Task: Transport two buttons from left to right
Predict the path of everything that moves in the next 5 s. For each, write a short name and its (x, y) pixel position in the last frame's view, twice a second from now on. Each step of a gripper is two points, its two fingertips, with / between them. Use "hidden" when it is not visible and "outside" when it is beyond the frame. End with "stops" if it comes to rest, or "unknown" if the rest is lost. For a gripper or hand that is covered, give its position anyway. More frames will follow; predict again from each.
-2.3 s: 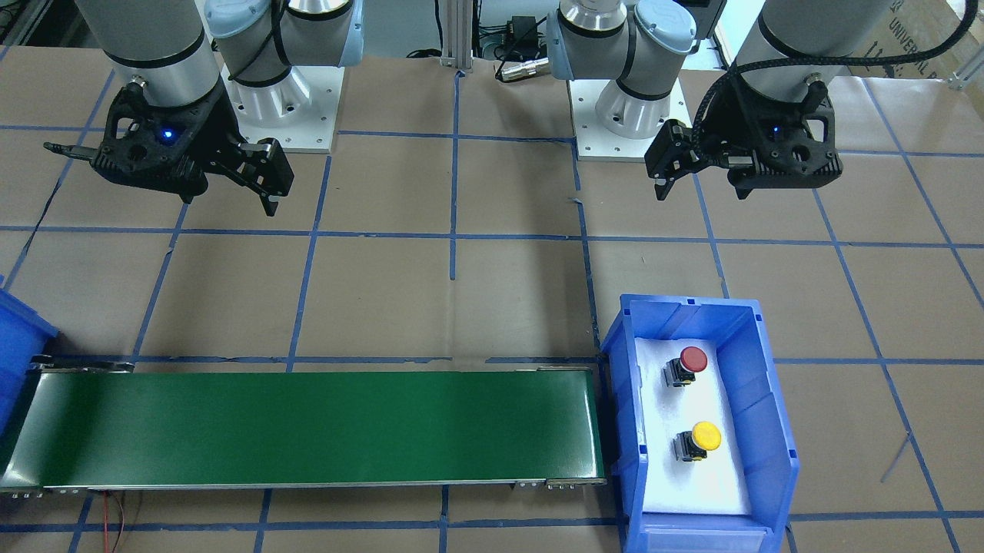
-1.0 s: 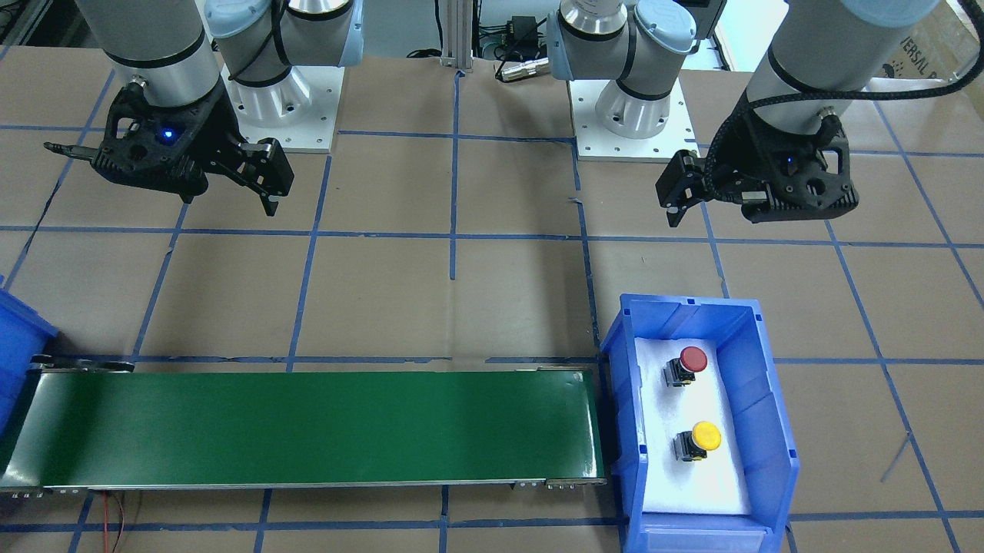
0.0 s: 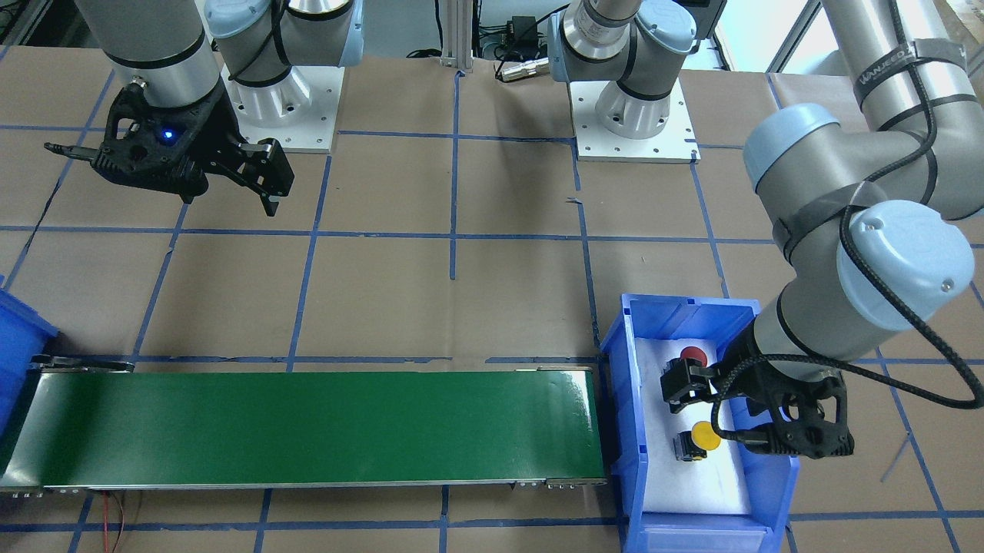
yellow push button: (698, 441) (698, 441) (698, 441) (698, 441) (701, 443) (677, 436) (634, 423) (592, 411) (569, 407) (560, 409) (551, 412)
robot's left gripper: (746, 405)/(675, 403) (761, 431)/(693, 429) (744, 434)/(680, 433) (728, 437)/(670, 438) (711, 439)/(680, 439) (726, 432)/(697, 432) (720, 399)/(689, 399) (614, 403)/(582, 404) (575, 406)/(545, 407) (571, 406)/(542, 407) (582, 408)/(530, 408)

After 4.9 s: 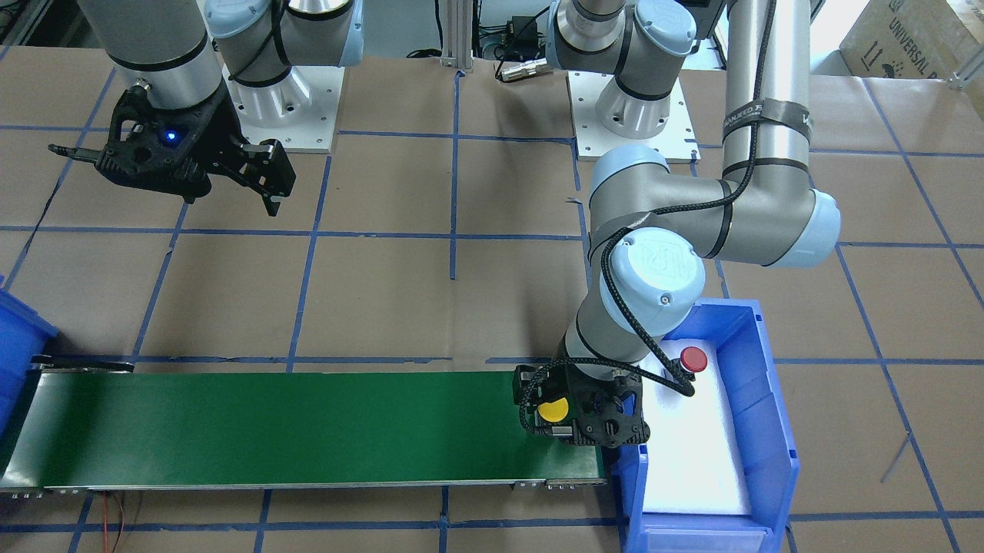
yellow push button: (552, 412) (541, 412) (530, 412) (520, 412) (509, 412) (498, 413) (488, 413) (477, 413) (465, 413) (455, 413) (445, 413)
robot's left gripper: (580, 408)/(532, 409) (620, 389)/(550, 391) (709, 353)/(643, 359) (728, 347)/(668, 352) (719, 347)/(662, 351) (714, 352)/(658, 356) (713, 358)/(657, 362) (709, 358)/(655, 362) (711, 361)/(663, 366) (702, 364)/(672, 367) (724, 372)/(700, 375)

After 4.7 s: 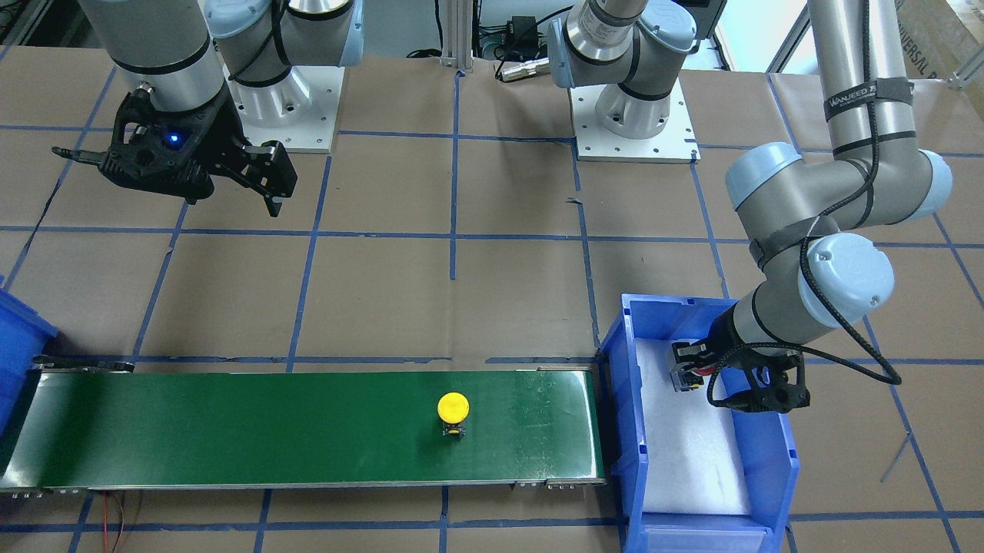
yellow push button: (452, 413) (442, 413) (432, 413) (422, 413) (412, 414) (401, 414) (389, 415) (378, 415) (367, 415) (357, 415) (347, 415)
red push button: (693, 372) (699, 380) (679, 386) (614, 388) (575, 395) (571, 410) (565, 421) (554, 419) (544, 418) (534, 418) (524, 418)
robot's left gripper: (702, 368)/(680, 370) (734, 374)/(710, 377) (675, 379)/(650, 384) (584, 381)/(559, 384) (590, 398)/(564, 399) (588, 412)/(563, 413) (580, 415)/(550, 416) (602, 404)/(537, 406) (673, 335)/(604, 340) (717, 234)/(647, 242) (712, 211)/(643, 223)
robot's right gripper: (274, 209)/(200, 199) (276, 210)/(202, 200) (281, 209)/(208, 201) (282, 209)/(209, 201) (283, 209)/(210, 201) (282, 208)/(208, 200) (279, 206)/(205, 197) (275, 215)/(201, 204) (285, 232)/(213, 233) (264, 254)/(192, 271) (176, 281)/(107, 322)

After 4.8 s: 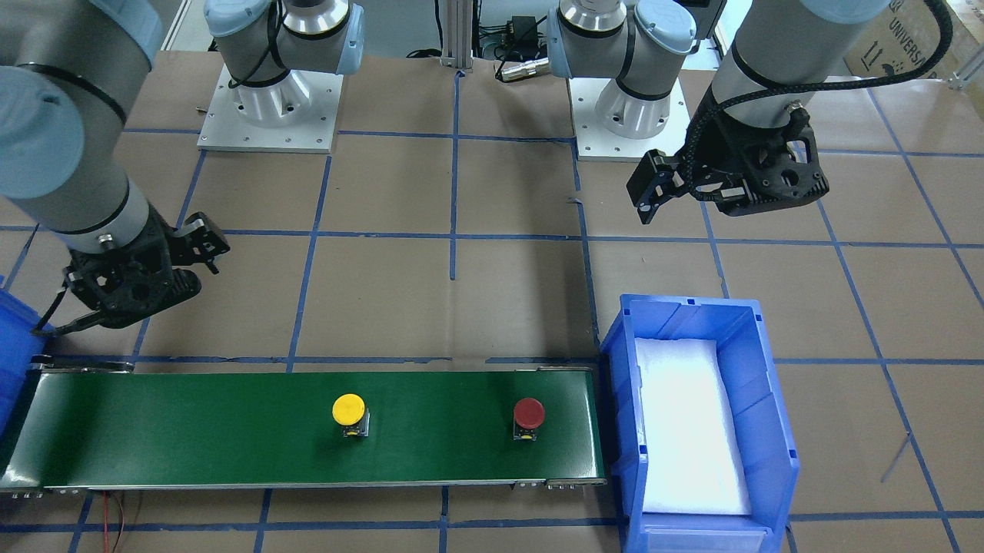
yellow push button: (351, 415) (341, 415) (331, 415) (320, 415) (310, 416) (299, 416) (291, 416) (282, 416) (271, 416) (260, 416) (248, 416)
red push button: (527, 418) (518, 418) (509, 418) (499, 418) (488, 419) (478, 419) (469, 419) (460, 419) (450, 419) (438, 419) (426, 419)
robot's right gripper: (213, 268)/(142, 300) (111, 316)/(47, 372) (58, 353)/(23, 422) (69, 369)/(41, 436) (85, 375)/(58, 440) (88, 376)/(60, 441) (85, 380)/(56, 444) stops

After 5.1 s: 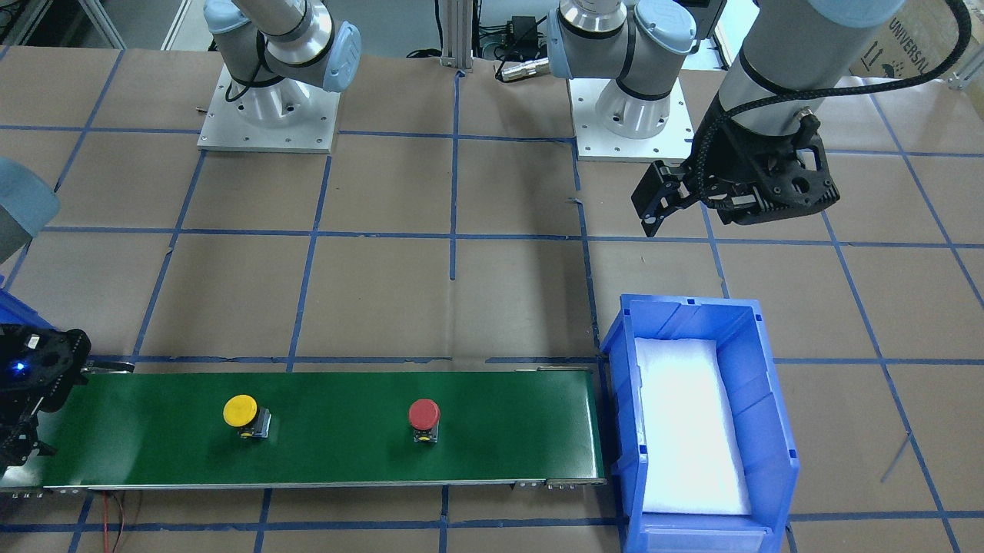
yellow push button: (246, 416) (235, 416) (224, 416) (212, 416) (201, 416) (190, 416) (180, 416) (169, 416) (158, 416) (147, 416) (136, 416)
red push button: (424, 419) (413, 419) (403, 419) (392, 419) (381, 420) (370, 421) (360, 421) (349, 421) (339, 421) (328, 421) (317, 421)
robot's right gripper: (82, 385)/(52, 450) (82, 385)/(52, 450) (82, 386)/(51, 450) (89, 389)/(60, 451) (86, 394)/(57, 459) (79, 401)/(51, 467) (78, 401)/(53, 467) (77, 401)/(52, 468) (72, 400)/(46, 465) (79, 397)/(53, 461) (103, 394)/(76, 458)

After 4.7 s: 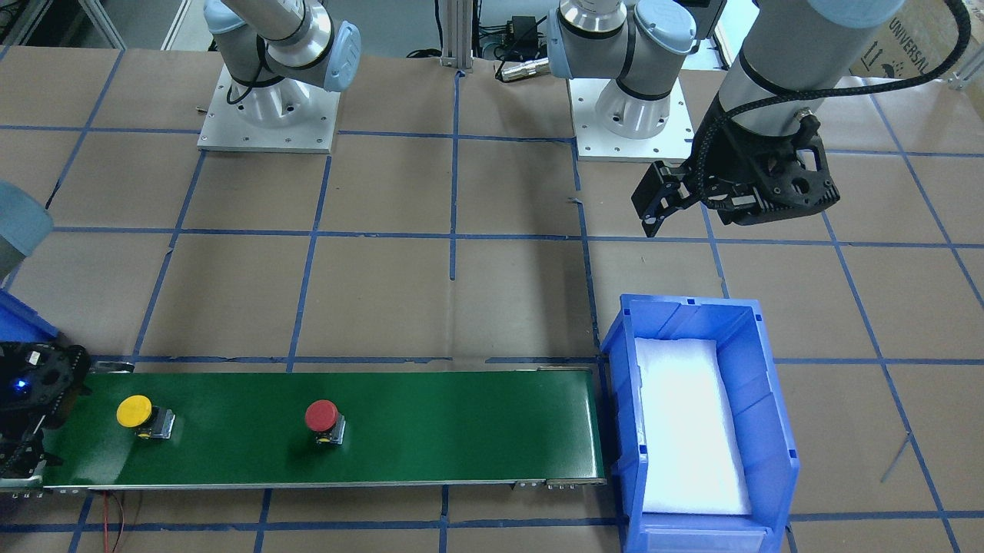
yellow push button: (143, 416) (132, 416) (122, 416) (113, 417) hidden hidden hidden hidden hidden hidden hidden
red push button: (324, 421) (314, 421) (303, 421) (292, 422) (281, 422) (270, 422) (259, 422) (247, 422) (236, 422) (225, 423) (214, 424)
robot's right gripper: (86, 395)/(59, 460) (113, 392)/(88, 456) (126, 390)/(103, 455) (128, 391)/(106, 455) (125, 405)/(111, 448) (82, 415)/(69, 447) outside outside outside outside outside

